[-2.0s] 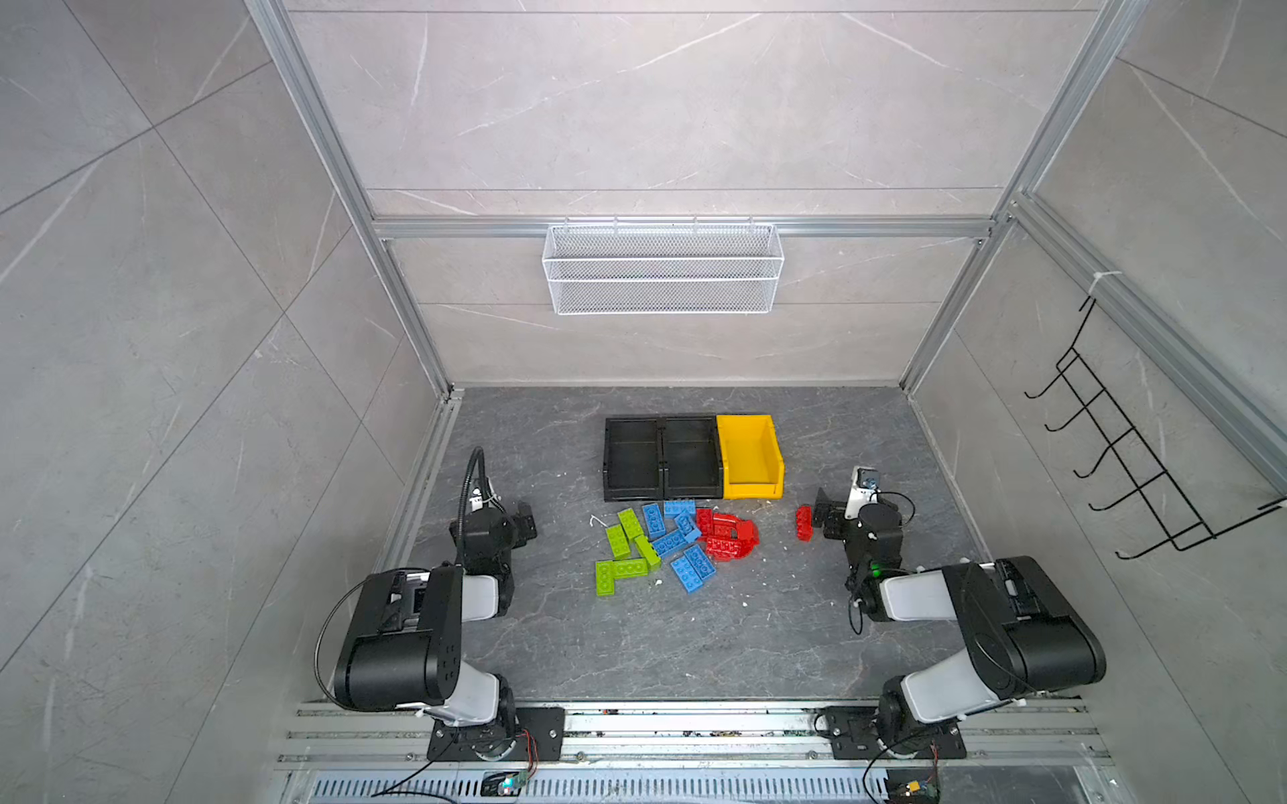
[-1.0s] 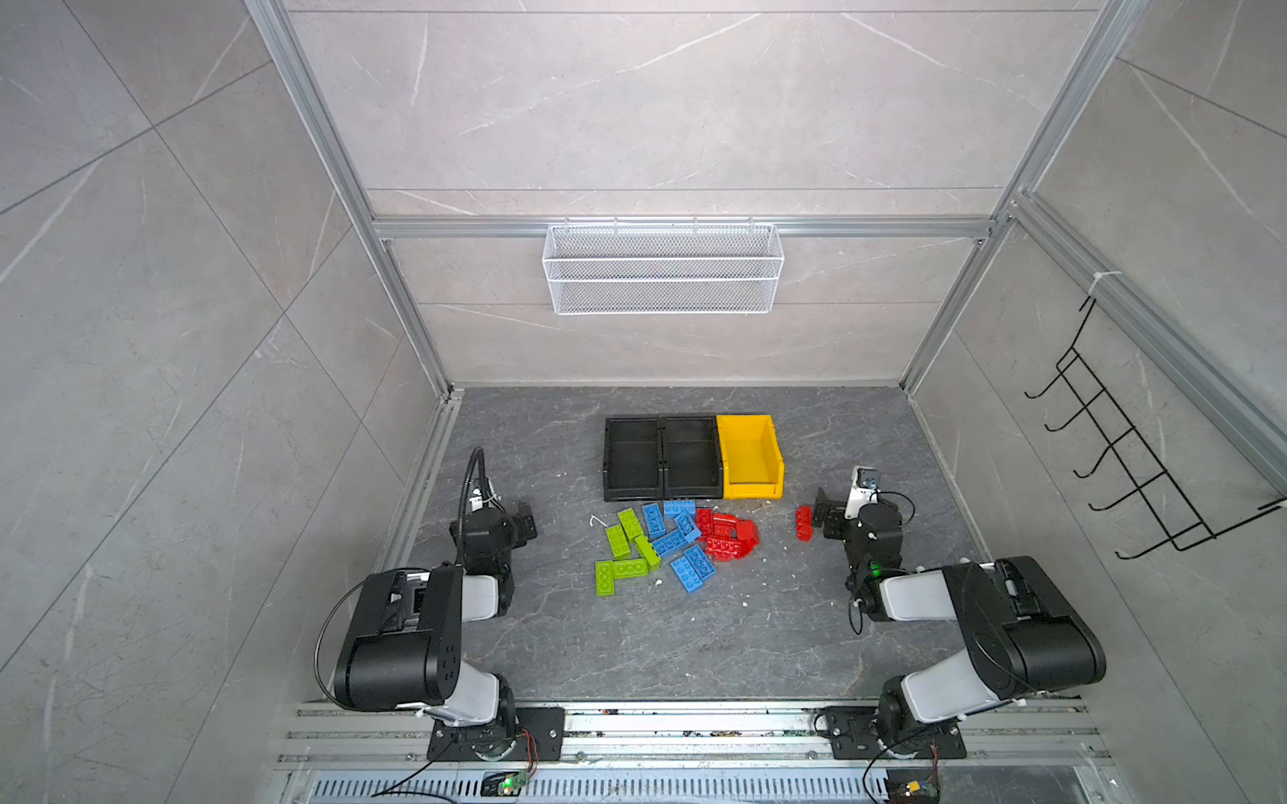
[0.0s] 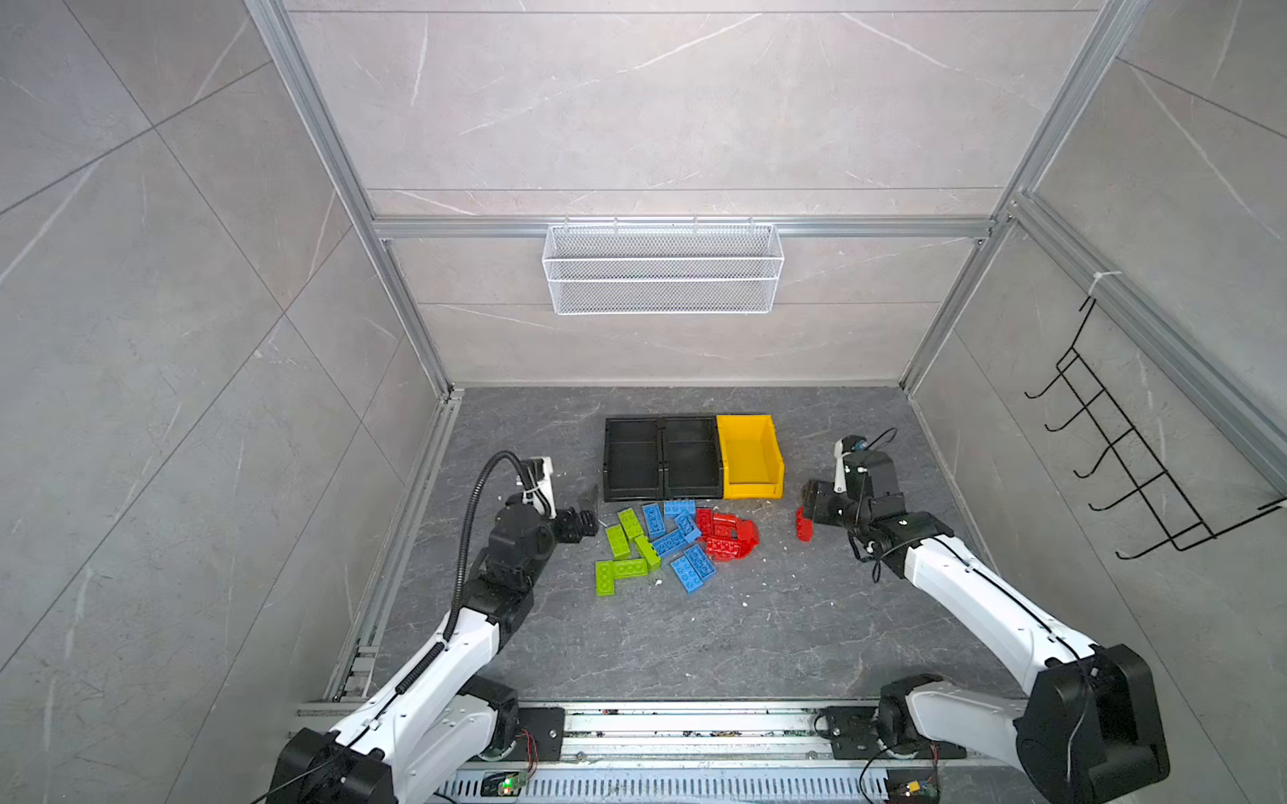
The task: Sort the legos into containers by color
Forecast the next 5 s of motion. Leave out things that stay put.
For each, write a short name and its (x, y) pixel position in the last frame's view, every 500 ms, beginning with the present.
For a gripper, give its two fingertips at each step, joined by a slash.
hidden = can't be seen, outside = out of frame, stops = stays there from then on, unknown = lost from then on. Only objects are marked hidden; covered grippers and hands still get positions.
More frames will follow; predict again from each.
red rectangular lego brick: (802, 523) hidden hidden hidden hidden (767, 457) (750, 450) (749, 459) stops
right gripper: (804, 515)/(808, 484) (790, 545)/(792, 513) (784, 539)/(784, 509) (786, 537)/(786, 511) (777, 505)/(777, 483) (764, 476)/(764, 457) (747, 467)/(747, 447) (749, 475)/(751, 449) (751, 497)/(755, 469) (744, 529)/(752, 505) (738, 533)/(748, 509)

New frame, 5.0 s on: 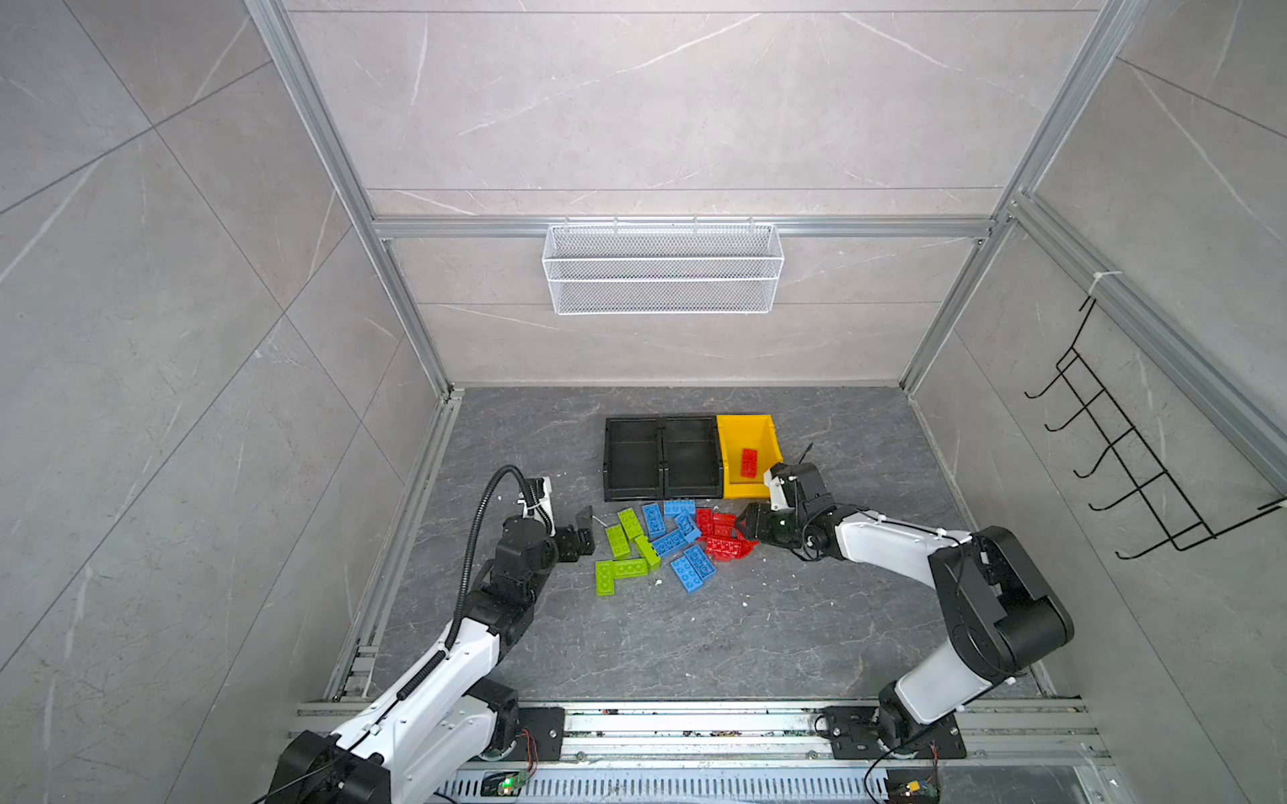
small red lego brick: (746, 533) (746, 533) (752, 527) (760, 458) (746, 438) hidden (740, 442) stops
right gripper: (738, 533)/(748, 509) (738, 531)/(746, 515) (746, 529)/(754, 513) (754, 464)/(760, 448) (740, 444)/(746, 430) (734, 446)/(739, 424) (730, 488)/(728, 461) (715, 542)/(702, 517) (716, 557)/(700, 535) stops

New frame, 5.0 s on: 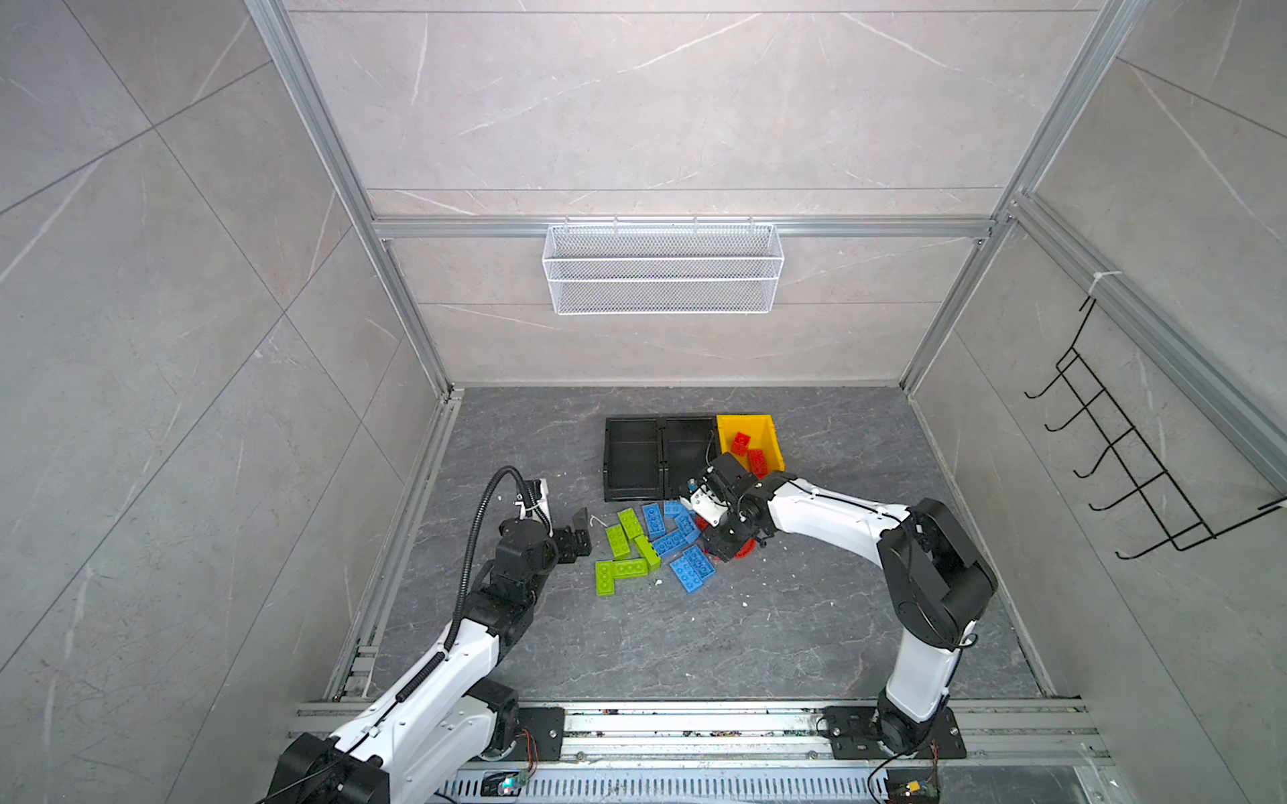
right gripper: (716, 557)/(702, 541) (726, 559)/(712, 541) (728, 553)/(716, 527) (724, 559)/(712, 537) (724, 557)/(712, 537) (728, 545)/(717, 523) (730, 526)/(720, 501) (726, 527)/(716, 501) (720, 534)/(713, 507) stops

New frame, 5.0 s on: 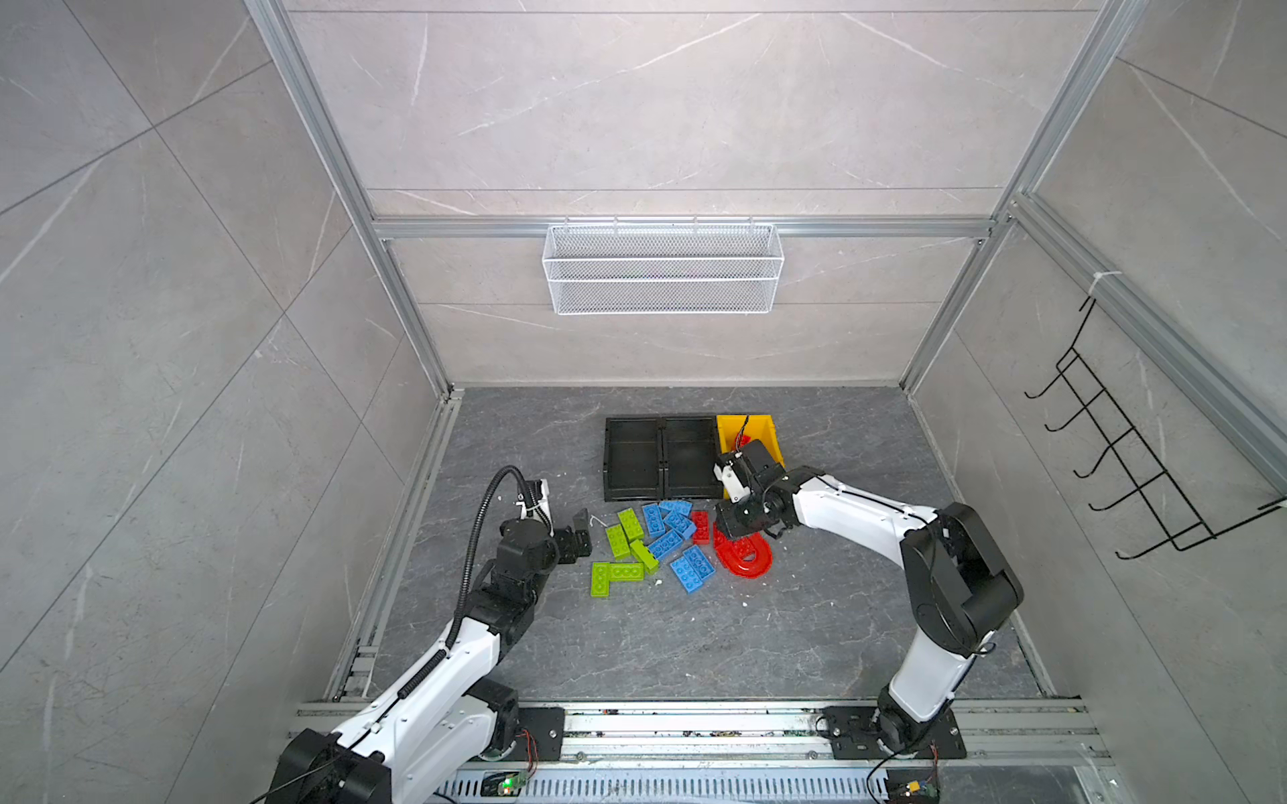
long red lego brick: (722, 531) (722, 531) hidden (724, 527) (740, 487) (740, 461) stops
right gripper: (724, 537)/(716, 513) (722, 540)/(716, 513) (716, 541)/(710, 514) (725, 533)/(721, 513) (738, 490)/(737, 472) (740, 457)/(739, 439) (750, 460)/(752, 433) (748, 532)/(744, 500) (741, 563)/(734, 533) (736, 571)/(726, 543) (734, 580)/(717, 552)

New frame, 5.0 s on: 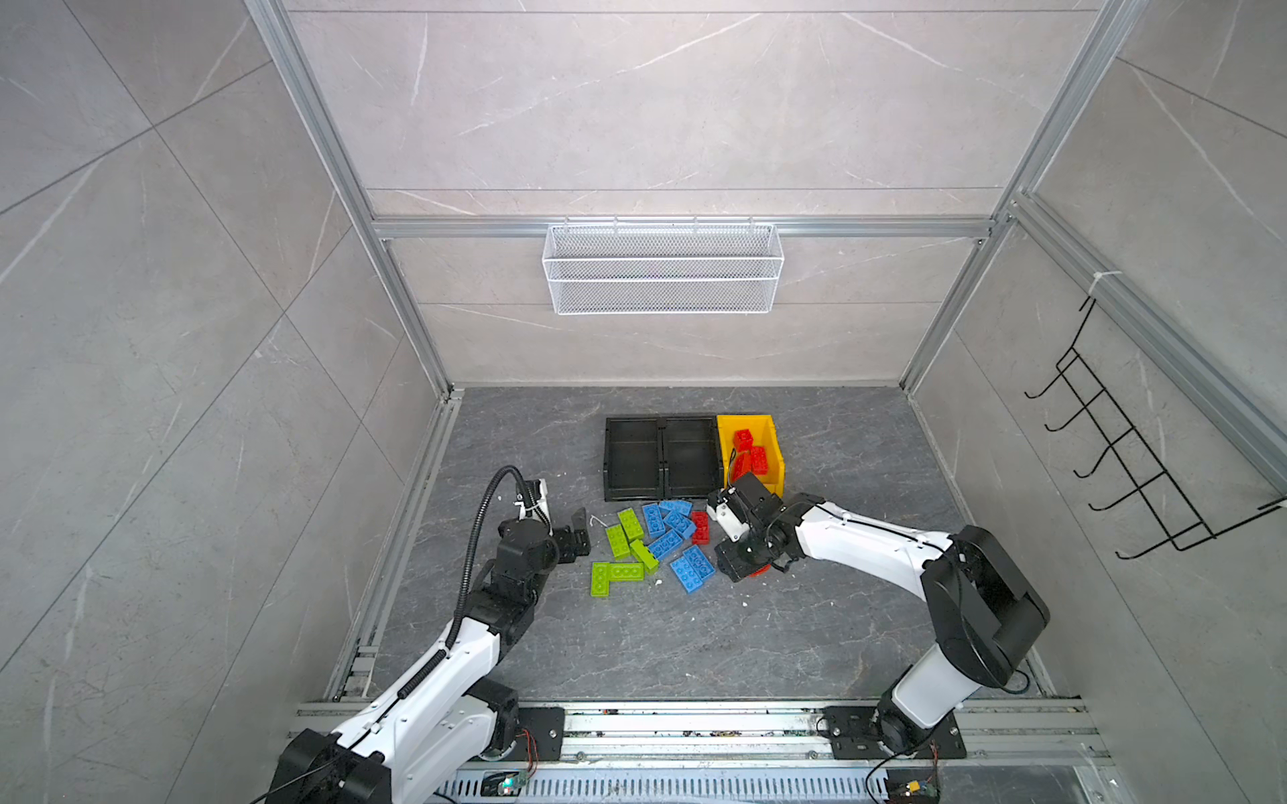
red arch lego piece: (750, 557) (746, 557) (744, 555) (744, 553) (744, 525) (748, 453) (744, 435) stops
right gripper: (734, 581)/(716, 553) (734, 583)/(716, 557) (732, 579)/(716, 559) (732, 575)/(716, 557) (728, 545)/(716, 527) (735, 469)/(725, 449) (730, 449)/(724, 430) (730, 449)/(728, 426) (735, 465)/(734, 439) (718, 527)/(712, 500) (705, 543)/(700, 516)

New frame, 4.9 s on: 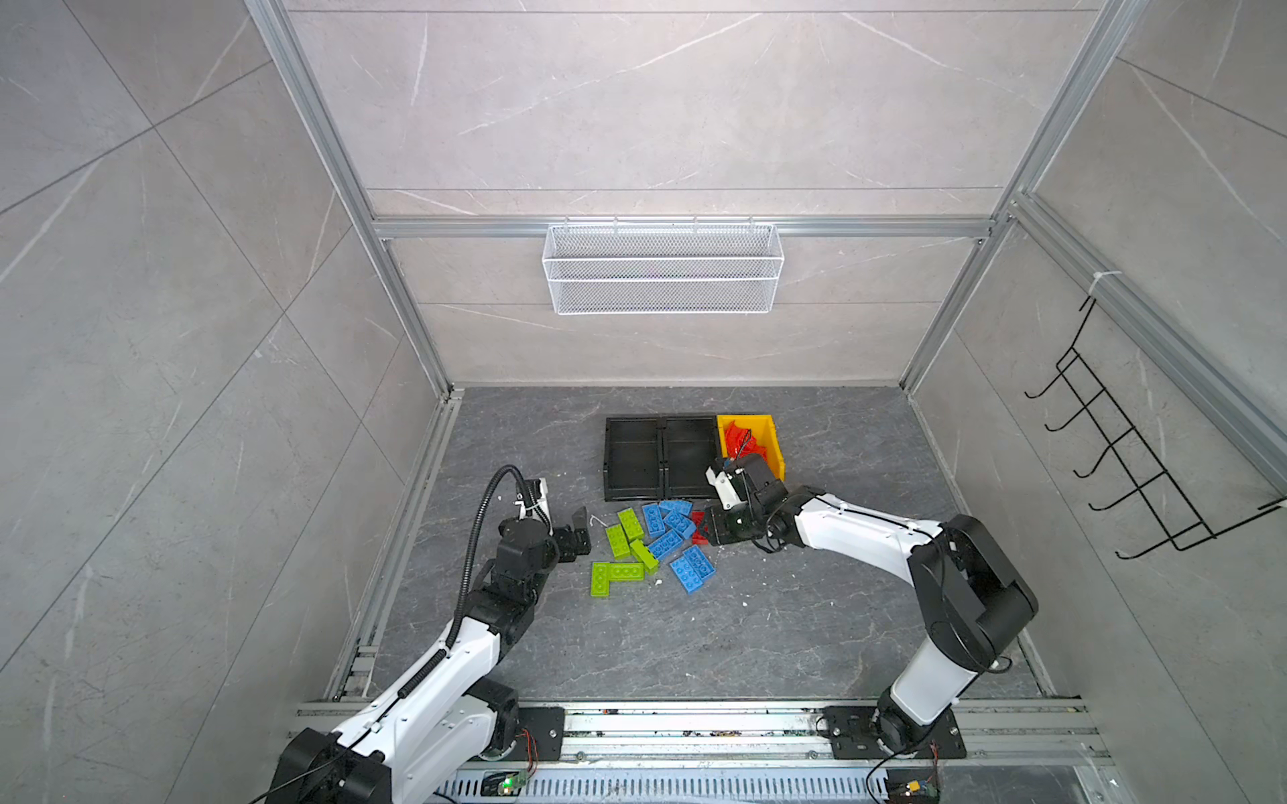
red studded lego brick: (700, 527) (702, 527) (719, 531) (730, 533) hidden hidden (764, 468) (758, 450) stops
right gripper: (706, 543)/(700, 515) (707, 543)/(703, 519) (727, 548)/(725, 519) (733, 546)/(730, 514) (725, 547)/(721, 518) (722, 551)/(718, 526) (749, 502)/(747, 479) (755, 462)/(755, 439) (746, 462)/(744, 437) (723, 504)/(713, 478) (704, 563)/(684, 537)

